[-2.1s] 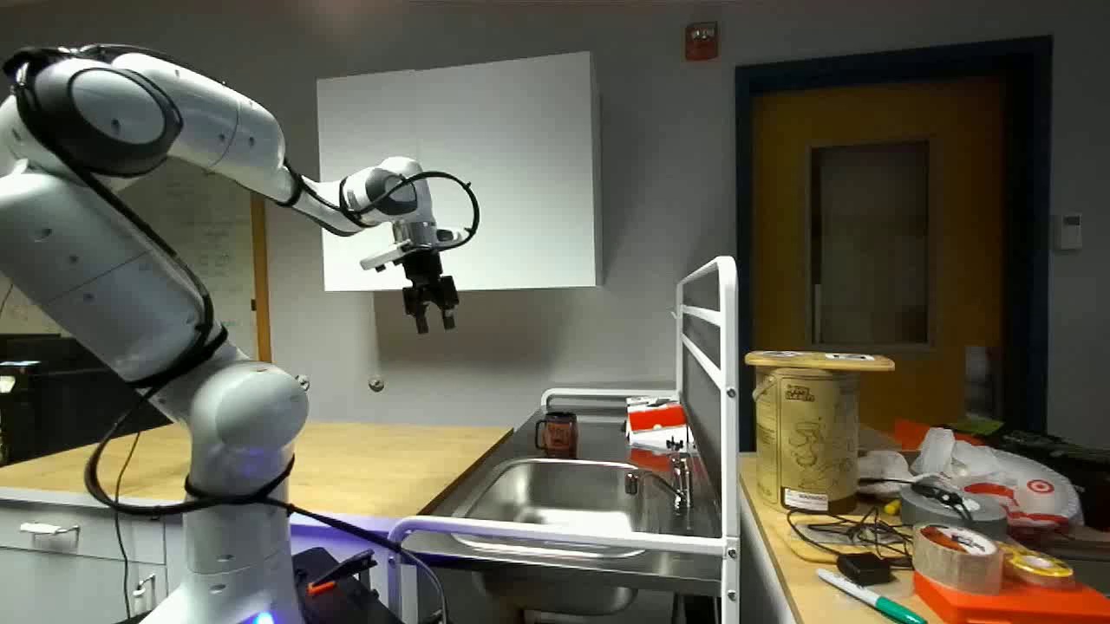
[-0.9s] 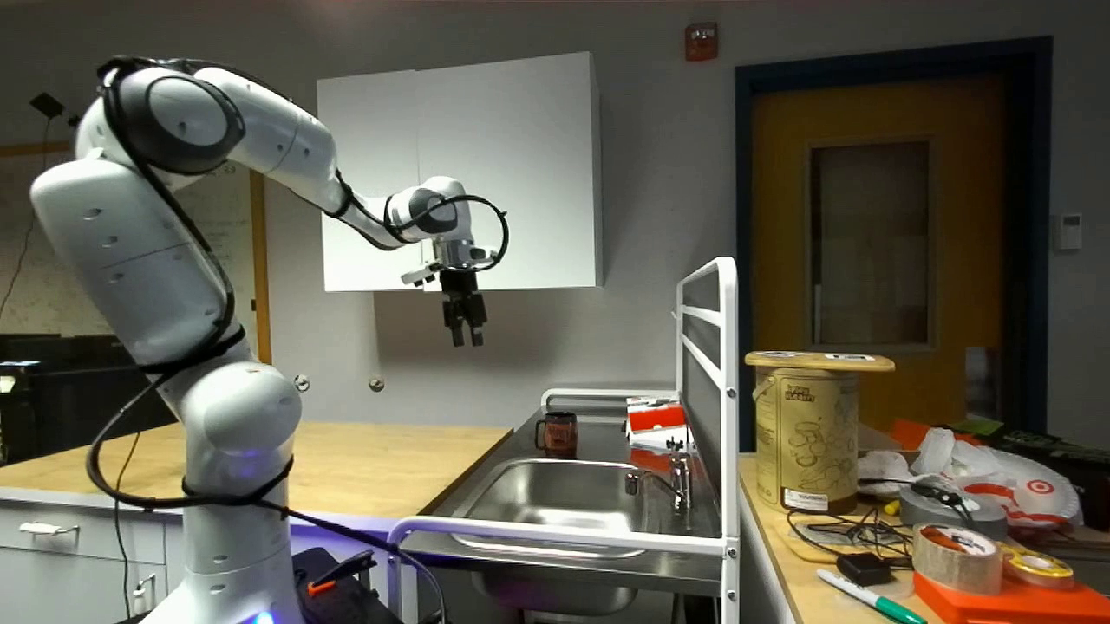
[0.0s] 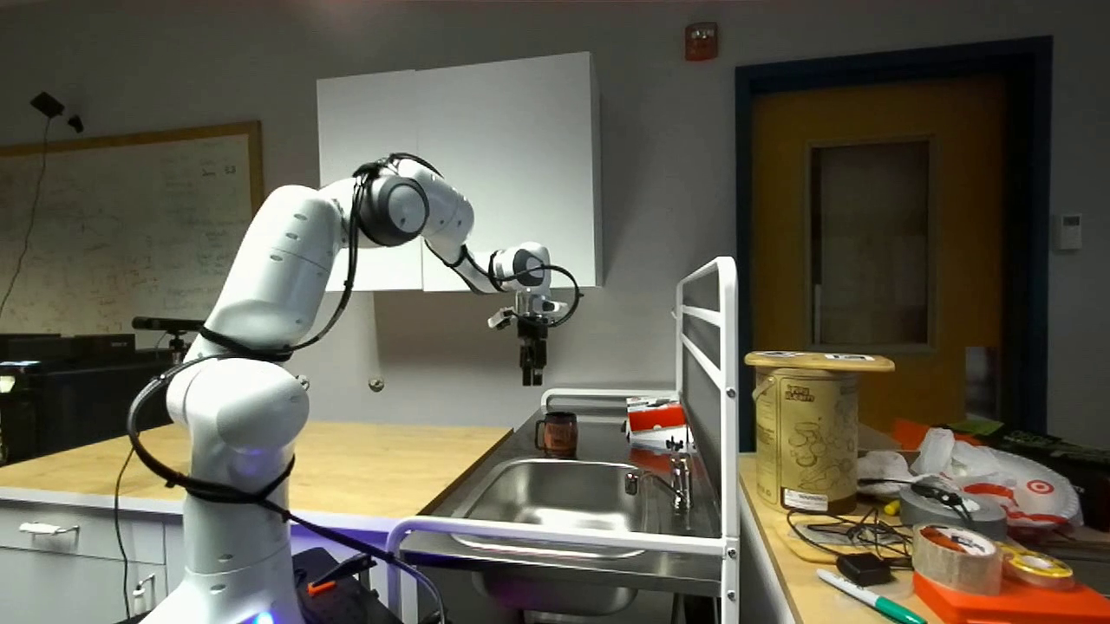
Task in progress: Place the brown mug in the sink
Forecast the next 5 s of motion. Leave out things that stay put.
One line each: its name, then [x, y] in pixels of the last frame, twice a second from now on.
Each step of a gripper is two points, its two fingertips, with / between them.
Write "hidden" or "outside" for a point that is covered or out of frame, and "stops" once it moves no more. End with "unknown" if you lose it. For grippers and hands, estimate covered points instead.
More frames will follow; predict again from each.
gripper: [538, 384]/[528, 385] [546, 392]/[537, 391] [553, 407]/[545, 405] [554, 417]/[546, 414] [555, 420]/[549, 418] [554, 421]/[549, 419] [554, 413]/[547, 410] [558, 415]/[551, 412] [560, 425]/[553, 422] [559, 430]/[552, 427] [555, 433]/[551, 431]

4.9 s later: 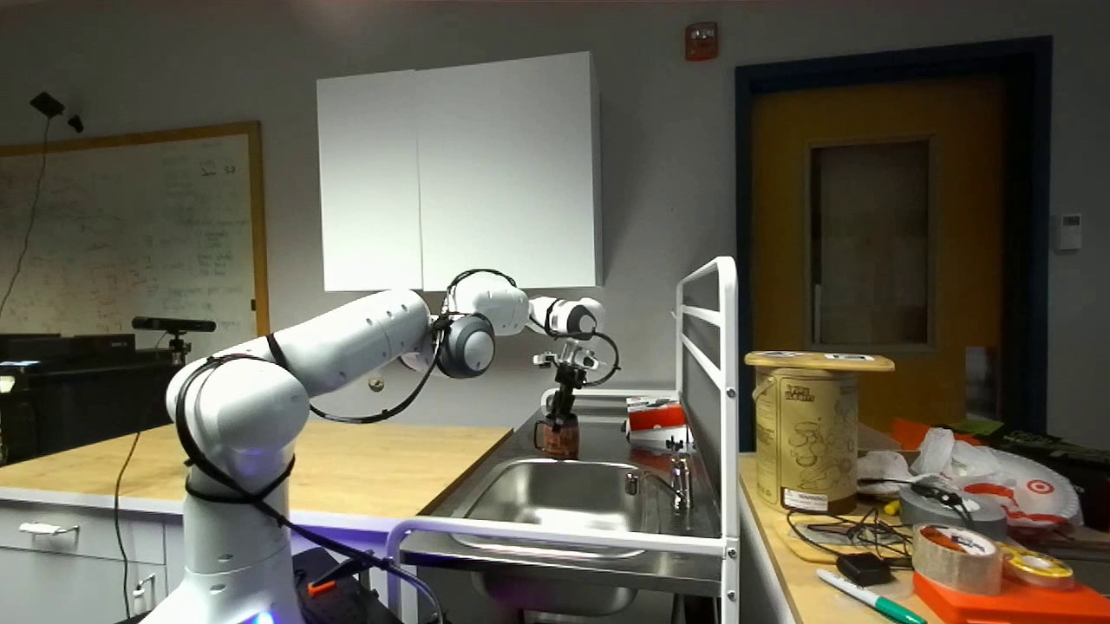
brown mug: [558, 437] [555, 437] [553, 433] [567, 419] [590, 421] [602, 439] [602, 458] [600, 474] [596, 486] [593, 499] [594, 506]
gripper: [556, 432]/[552, 429] [554, 432]/[553, 431] [554, 430]/[554, 430] [565, 409]/[565, 409] [593, 413]/[593, 413] [600, 429]/[601, 429] [600, 448]/[601, 448] [596, 478]/[596, 478] [591, 490]/[592, 490] [593, 492]/[593, 491] [593, 483]/[592, 481]

